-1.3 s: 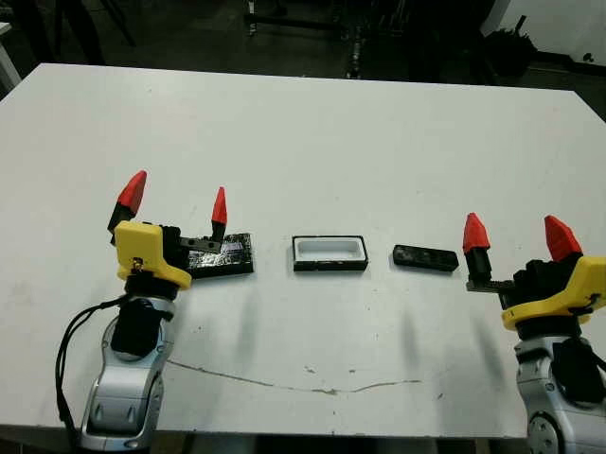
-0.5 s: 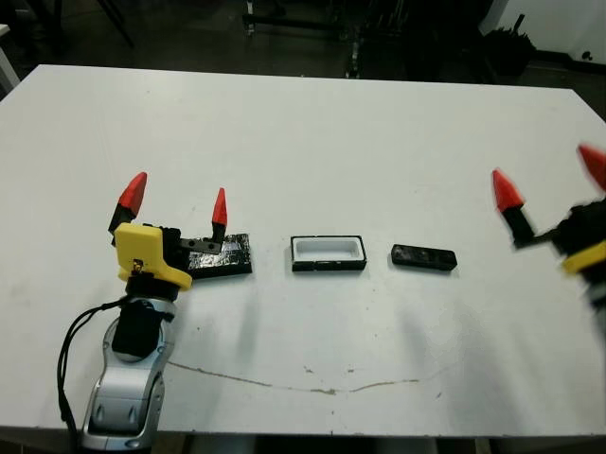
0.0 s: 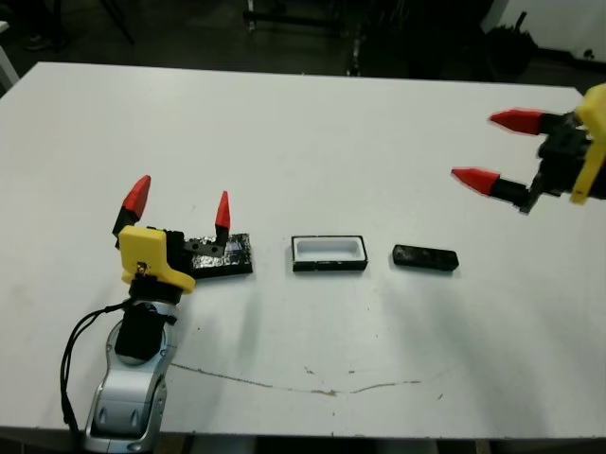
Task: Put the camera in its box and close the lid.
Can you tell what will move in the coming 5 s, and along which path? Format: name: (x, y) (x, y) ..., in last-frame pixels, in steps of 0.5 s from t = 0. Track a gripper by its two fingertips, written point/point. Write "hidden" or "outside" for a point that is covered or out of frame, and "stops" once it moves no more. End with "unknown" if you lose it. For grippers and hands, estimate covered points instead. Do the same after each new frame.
small black camera: (425, 258) (425, 258) (425, 258) (425, 258) (425, 258) (426, 256) (428, 251) (430, 247) (398, 217) (363, 204) (337, 217)
right gripper: (452, 170)/(489, 118) (442, 203)/(465, 152) (433, 235)/(441, 186) (423, 268)/(417, 220) (425, 282)/(419, 239) (426, 280)/(421, 244) (426, 268)/(424, 241) (426, 256)/(426, 238) (393, 227)/(395, 208) (358, 215)/(361, 195) (333, 228)/(335, 206)

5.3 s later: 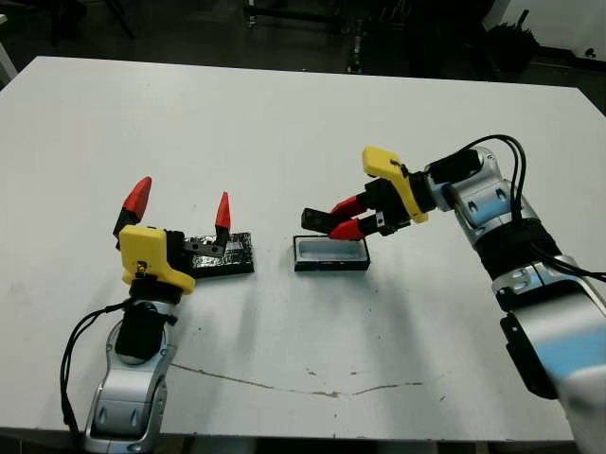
small black camera: (331, 225) (332, 232) (333, 239) (334, 243) (336, 244) (334, 245) (331, 249) stops
left gripper: (149, 177)/(225, 192) (149, 177)/(225, 192) (149, 176)/(225, 191) (149, 176)/(225, 191) (149, 176)/(225, 191) (149, 177)/(226, 192) (150, 178)/(226, 193) (151, 178)/(226, 193) (159, 166)/(225, 197) (169, 151)/(222, 201) (187, 166)/(219, 223)
right gripper: (329, 236)/(330, 214) (329, 242)/(331, 221) (330, 249)/(331, 228) (332, 254)/(333, 232) (333, 254)/(334, 233) (339, 255)/(339, 228) (352, 258)/(352, 215) (368, 236)/(373, 190) (404, 233)/(414, 202) (444, 236)/(460, 224) (465, 235)/(479, 232)

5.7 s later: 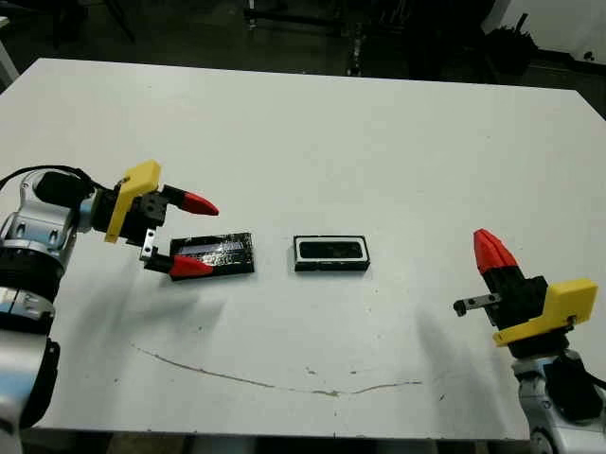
glossy black box lid: (211, 256) (211, 256) (211, 256) (211, 256) (211, 257) (210, 258) (211, 257) (232, 228) (273, 229) (295, 239) (310, 243)
left gripper: (219, 213)/(213, 270) (218, 220)/(211, 277) (217, 221)/(212, 277) (215, 232)/(208, 286) (215, 235)/(211, 283) (215, 238)/(213, 280) (216, 238)/(217, 276) (231, 209)/(244, 244) (271, 212)/(286, 246) (293, 222)/(305, 257) (308, 226)/(319, 261)

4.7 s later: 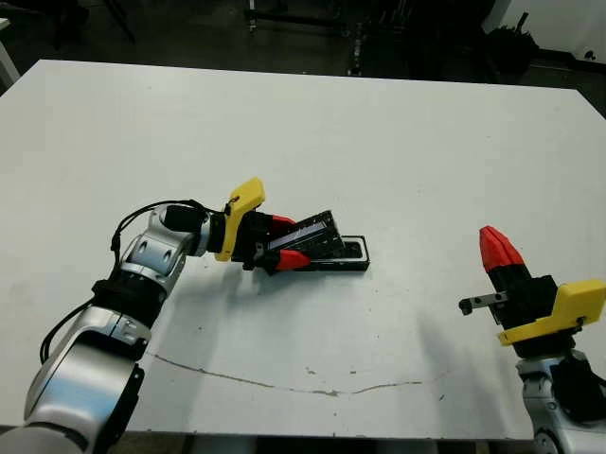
glossy black box lid: (302, 242) (315, 244) (329, 247) (336, 249) (343, 252) (344, 252) (345, 253) (345, 254) (341, 254) (332, 253) (329, 253)
left gripper: (299, 226)/(311, 261) (313, 227)/(325, 262) (329, 230)/(340, 264) (336, 232)/(346, 268) (342, 234)/(352, 272) (344, 234)/(354, 273) (345, 232)/(355, 275) (347, 228)/(359, 278) (346, 233)/(358, 284) (351, 176)/(372, 227) (333, 146)/(376, 185)

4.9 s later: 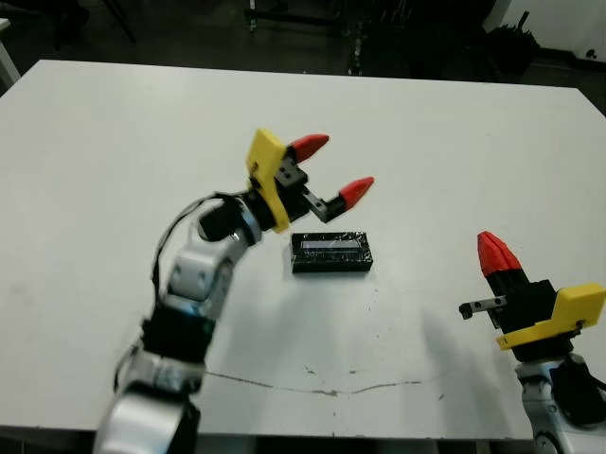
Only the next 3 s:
left gripper: (329, 137)/(374, 178) (355, 199)/(381, 223) (365, 235)/(373, 244) (355, 219)/(358, 223) (317, 149)/(320, 153) (244, 168)/(249, 170) (203, 185)/(207, 186)
right gripper: (479, 234)/(485, 232) (479, 234)/(485, 232) (479, 234)/(485, 232) (478, 234)/(484, 232) (479, 230)/(485, 228) (479, 216)/(485, 215) (478, 207)/(485, 206)

